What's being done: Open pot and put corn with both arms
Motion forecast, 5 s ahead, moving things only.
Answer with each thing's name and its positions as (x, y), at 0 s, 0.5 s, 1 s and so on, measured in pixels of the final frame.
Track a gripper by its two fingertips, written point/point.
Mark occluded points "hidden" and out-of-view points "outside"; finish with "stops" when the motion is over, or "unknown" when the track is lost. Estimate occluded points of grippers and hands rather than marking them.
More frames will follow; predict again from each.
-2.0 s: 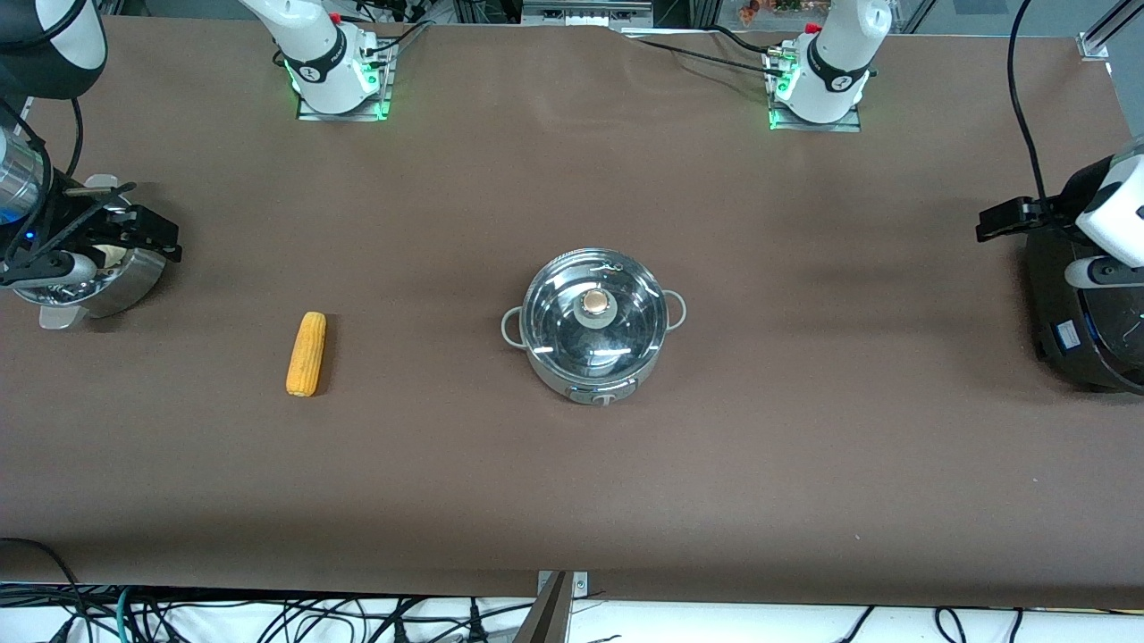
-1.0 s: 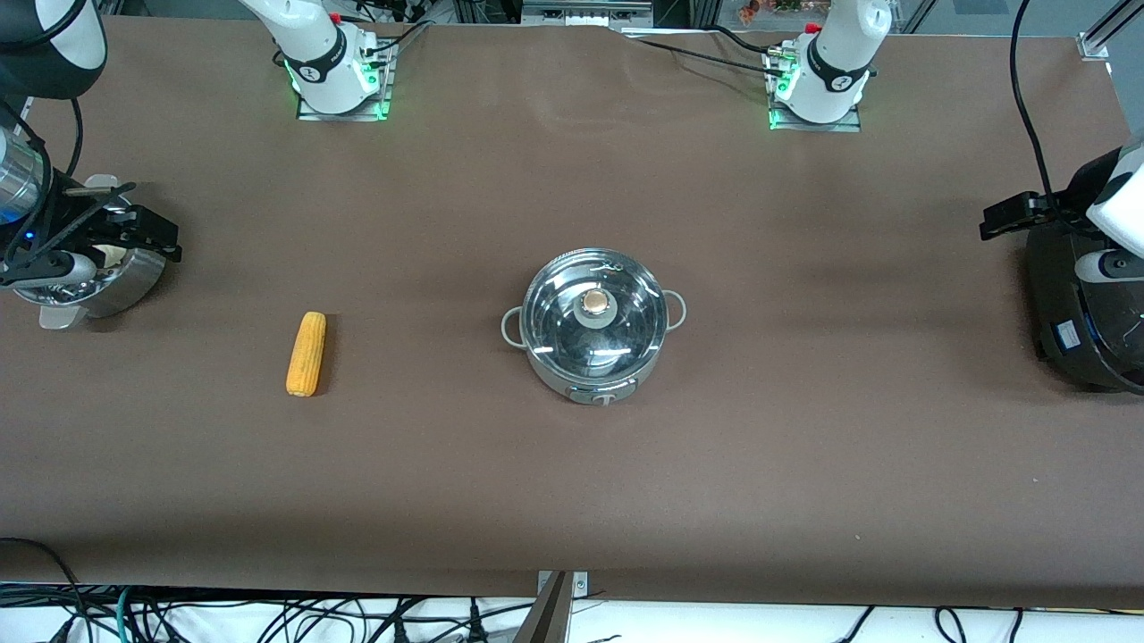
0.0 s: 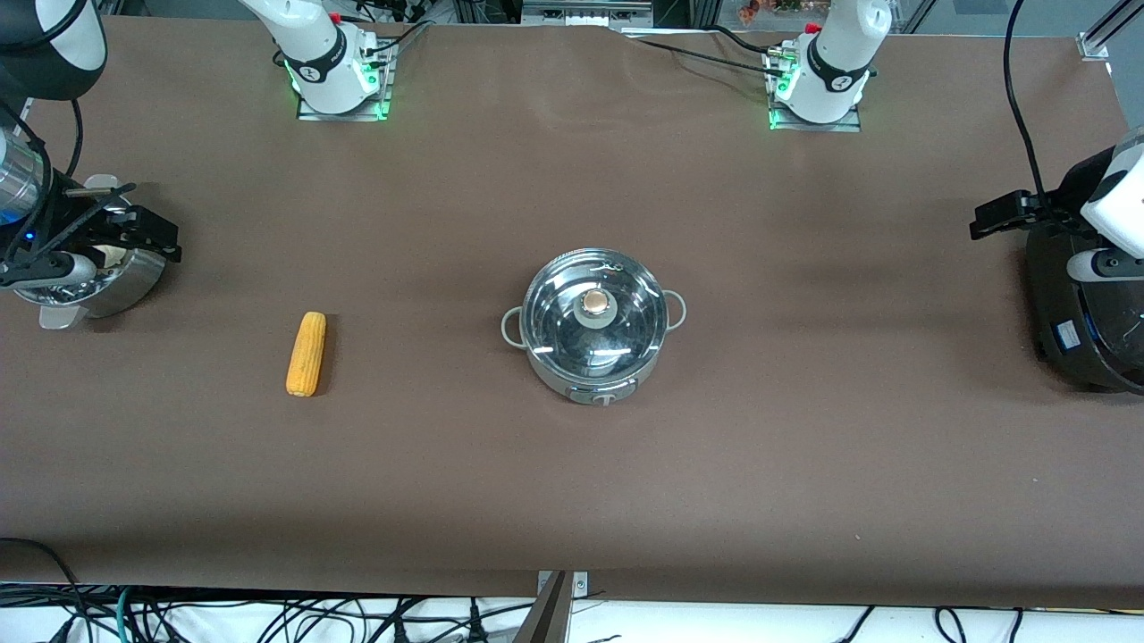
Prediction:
robot's left gripper: (975, 231)/(1045, 229) (975, 231)/(1045, 229) (975, 231)/(1045, 229) (975, 231)/(1045, 229) (975, 231)/(1045, 229) (964, 238)/(1033, 236) (887, 250)/(952, 245) (737, 258)/(798, 246) (638, 286)/(694, 274) (579, 295)/(631, 283) (570, 305)/(617, 294)
robot's right gripper: (105, 262)/(175, 256) (98, 262)/(168, 257) (105, 284)/(173, 280) (134, 323)/(198, 318) (160, 354)/(220, 351) (223, 375)/(278, 373) (243, 384)/(295, 381) (265, 376)/(313, 373) (270, 366)/(318, 364) (273, 362)/(320, 360) (276, 358)/(322, 356)

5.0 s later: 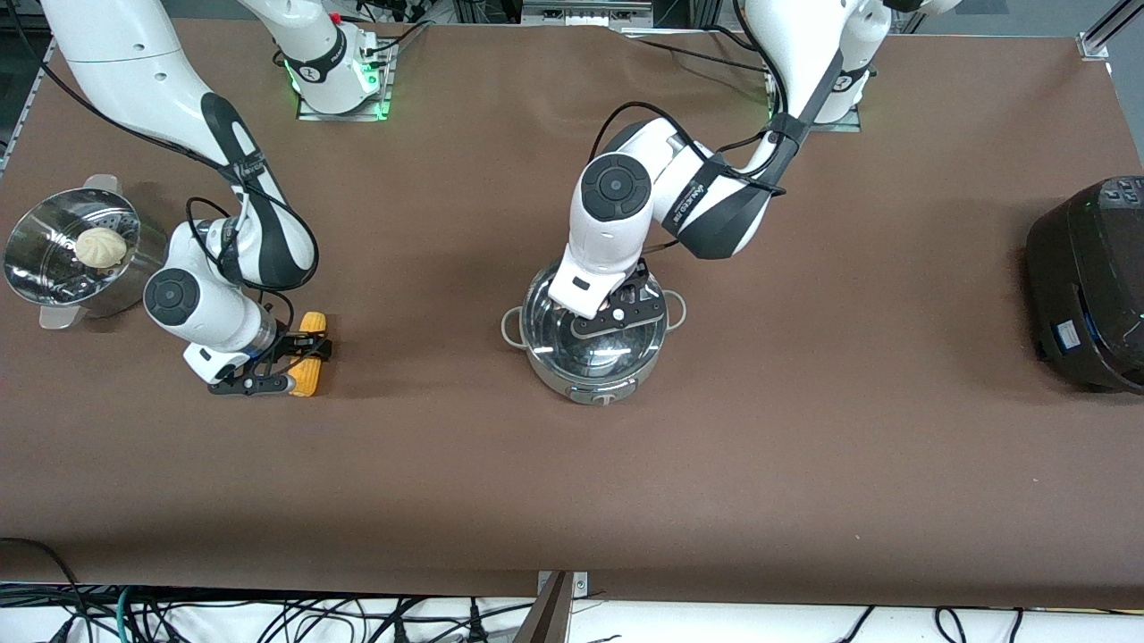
yellow corn cob: (306, 354) (304, 352) (304, 352) (281, 356) (246, 330) (350, 288) (477, 300) (590, 311) (592, 316) (594, 322) (597, 326)
glass pot lid with knob: (595, 313) (595, 313) (595, 313) (614, 314) (706, 318) (829, 304) (857, 315) (882, 326) (871, 339) (860, 351) (853, 359)
robot's left gripper: (570, 305)/(617, 294) (576, 308)/(614, 298) (580, 308)/(608, 301) (589, 309)/(618, 302) (693, 311)/(726, 307) (843, 286)/(876, 291) (914, 294)/(944, 301) (879, 314)/(907, 321) (856, 343)/(882, 347) (849, 351)/(874, 356) (843, 347)/(891, 356)
robot's right gripper: (276, 358)/(322, 356) (289, 353)/(317, 352) (293, 352)/(315, 351) (281, 362)/(298, 361) (211, 330)/(231, 329) (361, 279)/(382, 277) (527, 283)/(547, 281) (582, 307)/(601, 305) (594, 316)/(611, 313) (588, 318)/(605, 317) (581, 320)/(601, 318)

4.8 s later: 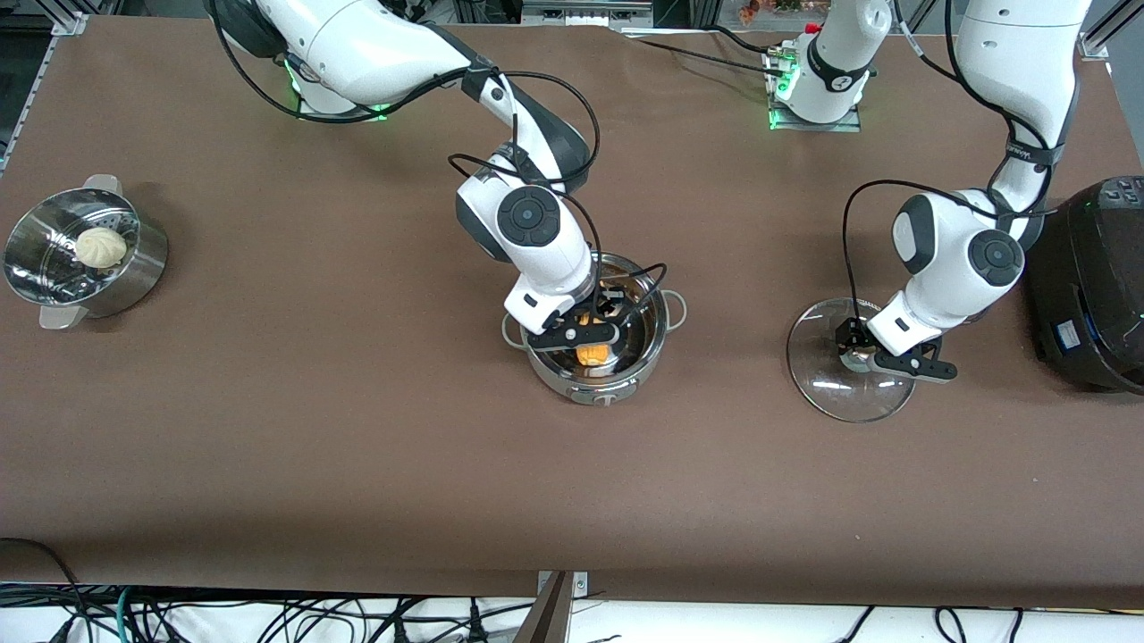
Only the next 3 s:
robot's left gripper: (843, 351)/(883, 358) (866, 323)/(918, 332) (932, 269)/(992, 279) (992, 200)/(1068, 203) (1005, 207)/(1083, 201) (997, 209)/(1071, 204) (994, 209)/(1068, 205)
robot's right gripper: (582, 320)/(600, 318) (566, 322)/(610, 317) (535, 322)/(589, 315) (328, 306)/(395, 299) (129, 300)/(203, 302) (113, 282)/(182, 286) (105, 213)/(177, 219)

